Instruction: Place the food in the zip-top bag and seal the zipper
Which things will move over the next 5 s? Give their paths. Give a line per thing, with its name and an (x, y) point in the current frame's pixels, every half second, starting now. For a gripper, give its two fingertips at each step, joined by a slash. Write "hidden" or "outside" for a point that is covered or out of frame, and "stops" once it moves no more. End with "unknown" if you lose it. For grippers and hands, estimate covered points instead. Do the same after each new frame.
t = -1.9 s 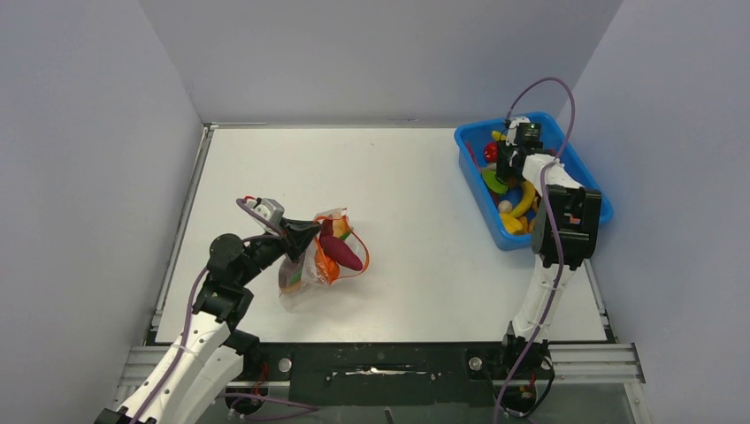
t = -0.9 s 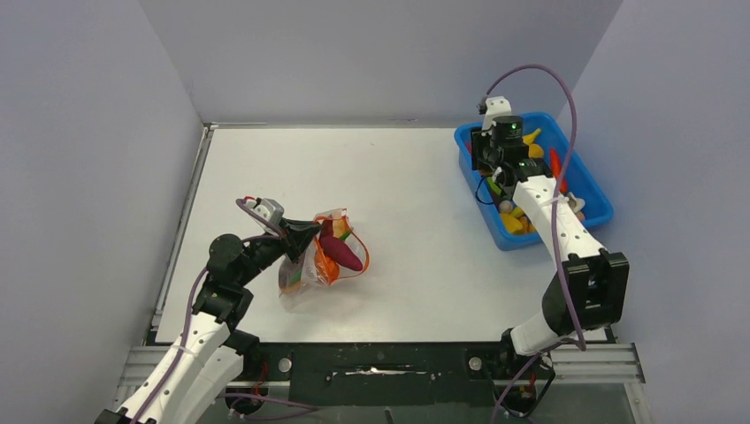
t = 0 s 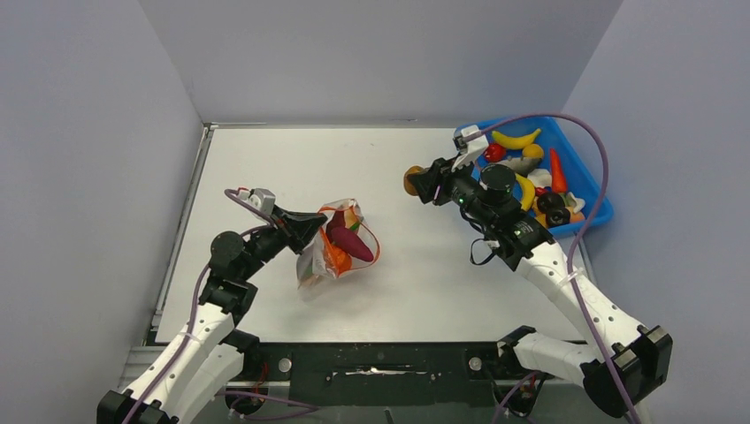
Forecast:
clear zip-top bag with orange zipper: (336, 244) (340, 244) (333, 246) (331, 247) (332, 247) (334, 246) (337, 240) (341, 224) (343, 219) (338, 232) (335, 244)
round yellow-brown toy fruit: (416, 180) (362, 208) (348, 219) (342, 226) (341, 235) (348, 249) (350, 253) hidden hidden hidden hidden
small orange toy pumpkin: (337, 259) (343, 255) (336, 258) (336, 258) (336, 258) (335, 259) (335, 256) (340, 250) (338, 251) (323, 265) (309, 276)
orange and dark red toy food slice: (343, 221) (343, 221) (338, 221) (336, 220) (336, 219) (338, 219) (341, 215) (347, 206) (349, 204) (343, 213) (346, 226)
dark green toy cucumber: (352, 231) hidden hidden hidden hidden (347, 225) (345, 221) (339, 210) (334, 206) (331, 213) (334, 223)
robot's right gripper: (408, 176)/(418, 172) (363, 200)/(371, 195) (343, 214)/(351, 209) (335, 218)/(343, 216) (328, 224)/(337, 222) (333, 216)/(349, 208) (357, 224)/(373, 215) (363, 213)/(363, 213) (363, 199)/(363, 199) (356, 216)/(357, 216) (359, 216)/(372, 211)

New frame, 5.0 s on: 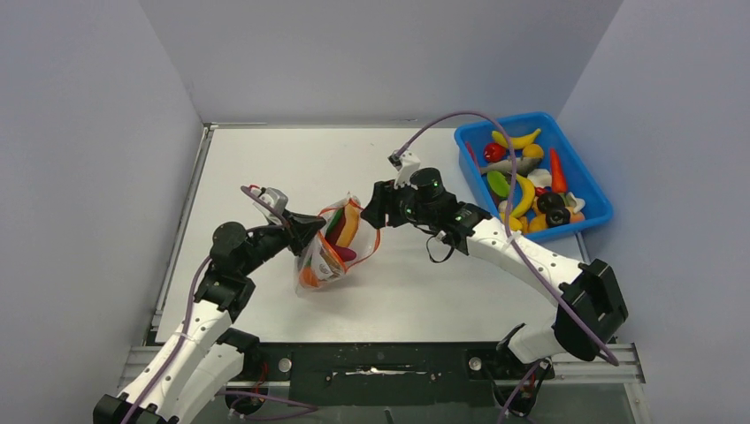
purple toy sweet potato: (340, 252) (338, 257) (336, 261) stops
orange and dark red toy food slice: (346, 226) (346, 232) (347, 238) stops
robot's right gripper: (361, 213)/(376, 208) (415, 178)/(436, 174) (496, 161)/(519, 160) (499, 176)/(521, 172) (487, 182)/(511, 177) (482, 191)/(505, 187) (484, 190)/(500, 187) (488, 188)/(504, 185) (484, 186)/(507, 181) (482, 194)/(499, 190) (488, 192)/(501, 189)

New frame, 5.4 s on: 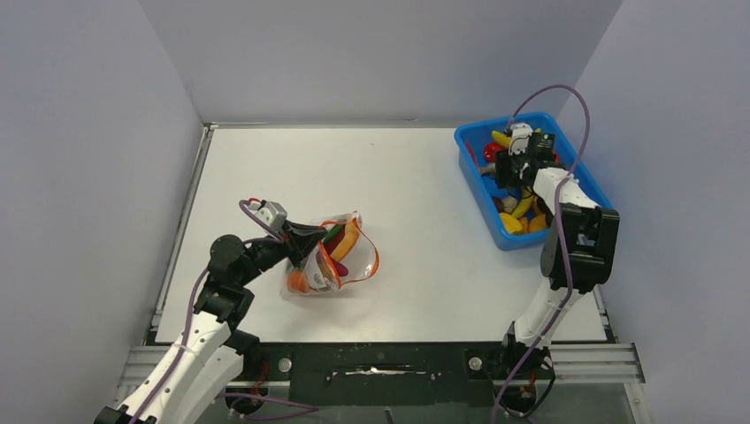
green toy starfruit: hidden hidden (432, 166) (381, 201) (357, 236) (353, 260) (352, 267) stops
robot's right gripper: (496, 181)/(511, 178) (483, 166)/(499, 161) (424, 182)/(437, 171) (373, 226)/(382, 210) (354, 254)/(360, 237) (350, 266)/(357, 245) (351, 259)/(361, 234) (398, 200)/(417, 181) (465, 173)/(480, 165) (516, 181)/(540, 173) (535, 200)/(566, 195)

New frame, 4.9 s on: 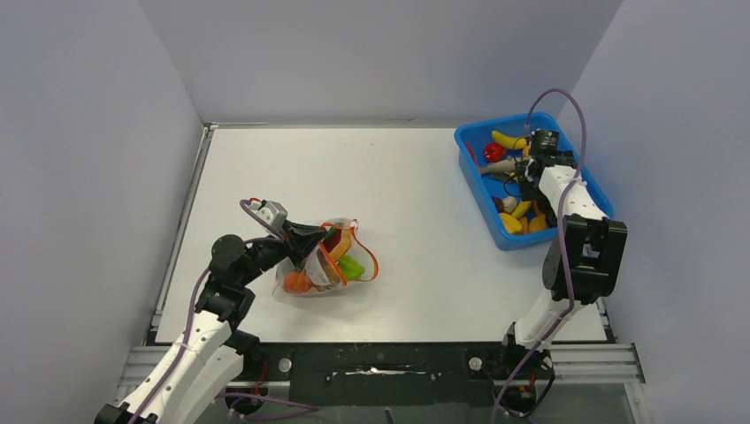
clear zip-top bag with orange zipper: (325, 259) (324, 260) (323, 261) (323, 261) (324, 261) (325, 260) (326, 261) (326, 261) (326, 262) (332, 258) (342, 250)
round yellow-brown toy fruit: (327, 276) (327, 276) (327, 276) (327, 276) (327, 276) (329, 276) (329, 276) (329, 276) (330, 276) (333, 273) (337, 266)
green toy starfruit: (350, 268) (350, 269) (349, 271) (349, 271) (350, 271) (351, 271) (353, 272) (353, 272) (353, 272) (357, 269) (364, 261)
dark round toy plum: (558, 217) (554, 217) (550, 218) (548, 219) (547, 219) (547, 219) (546, 218) hidden hidden (437, 185) (384, 216)
small orange toy pumpkin: (298, 281) (297, 282) (296, 282) (296, 282) (297, 282) (298, 281) (299, 281) (299, 281) (299, 281) (303, 278) (312, 273)
orange and dark red toy food slice: (339, 245) (339, 245) (339, 246) (339, 246) (339, 246) (340, 246) (341, 247) (341, 247) (341, 248) (346, 245) (353, 239)
robot's right gripper: (535, 199)/(566, 194) (530, 207)/(562, 205) (535, 215)/(553, 214) (535, 192)/(547, 192) (526, 209)/(558, 209) (528, 221)/(560, 222) (530, 221)/(551, 222) (516, 204)/(537, 202) (488, 176)/(509, 169) (421, 192)/(436, 177) (368, 229)/(378, 210)

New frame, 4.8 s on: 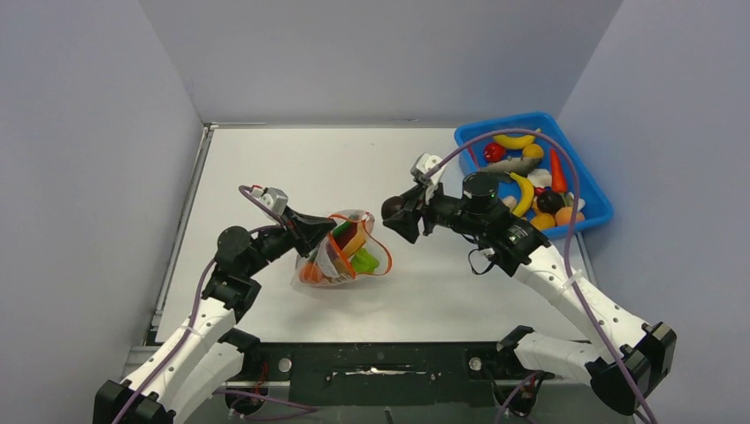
clear zip-top bag with orange zipper: (342, 251) (343, 250) (343, 249) (343, 250) (345, 259) (345, 271) (347, 274) (350, 262) (358, 236) stops
round yellow-brown toy fruit: (337, 266) (337, 265) (341, 264) (341, 267) (337, 278) (338, 290) (339, 292) (338, 278) (335, 250) (333, 244) (330, 244)
green toy starfruit: (364, 261) (364, 261) (369, 253) (370, 256) (367, 273) (364, 291) (366, 294) (359, 280) (352, 254) stops
dark round toy plum: (394, 208) (365, 230) (357, 241) (348, 239) (350, 250) (353, 265) (357, 268) (358, 255) (366, 234) stops
orange and dark red toy food slice: (353, 239) (353, 238) (355, 230) (357, 231) (363, 242) (367, 258) (369, 262) (376, 254) (388, 240) stops
dark green toy cucumber: (340, 231) (340, 230) (340, 227) (340, 228) (342, 241) (345, 254) (346, 256) (348, 257) hidden hidden hidden
robot's left gripper: (335, 221)/(335, 221) (335, 219)/(335, 219) (335, 219)/(335, 219) (335, 220)/(335, 220) (338, 231)/(338, 231) (343, 246)/(343, 246) (344, 248)/(344, 248) (335, 229)/(341, 245) (330, 230)/(337, 247) (339, 220)/(346, 240) (367, 197)/(374, 221)
robot's right gripper: (383, 220)/(394, 201) (351, 242)/(360, 222) (346, 249)/(357, 229) (352, 252)/(364, 226) (380, 250)/(382, 233) (383, 262)/(382, 238) (375, 265)/(372, 243) (384, 228)/(385, 228) (383, 212)/(383, 211) (383, 213)/(384, 212) (374, 213)/(375, 212)

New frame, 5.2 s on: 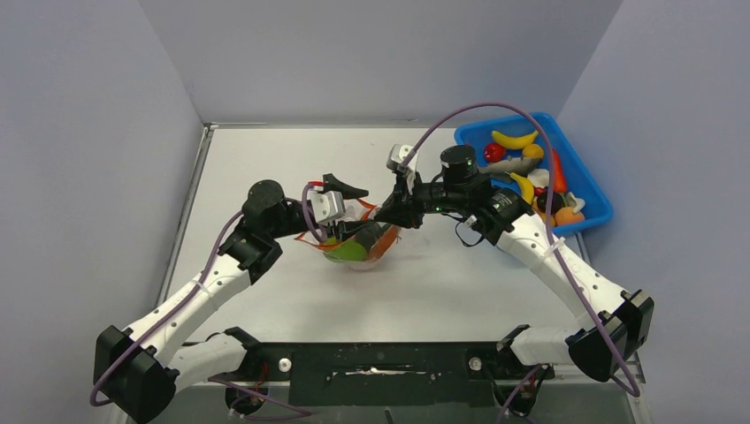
clear zip-top bag with orange zipper: (354, 234) (350, 242) (350, 247) (350, 252) stops
round yellow-brown toy fruit: (329, 244) (326, 247) (324, 255) (323, 262) stops
green toy starfruit: (347, 249) (340, 252) (341, 259) (342, 267) stops
dark round toy plum: (369, 234) (364, 237) (365, 242) (366, 247) stops
orange and dark red toy food slice: (383, 241) (379, 248) (380, 249) (382, 249) (381, 249) (379, 250) (383, 249) (382, 254) (381, 258) (383, 256) (385, 253)
robot's left gripper: (370, 196)/(376, 217) (372, 214)/(372, 214) (373, 222)/(373, 222) (371, 216)/(372, 230) (372, 211)/(374, 227) (376, 219)/(376, 220) (372, 222)/(372, 223) (369, 227)/(370, 228) stops
robot's right gripper: (372, 217)/(373, 216) (378, 226)/(380, 214) (379, 228)/(381, 216) (374, 224)/(374, 224) (370, 224)/(370, 224) (369, 223)/(369, 223) (376, 221)/(376, 221) (383, 225)/(384, 213) (373, 233)/(373, 224) (373, 227)/(373, 227) (378, 222)/(378, 222)

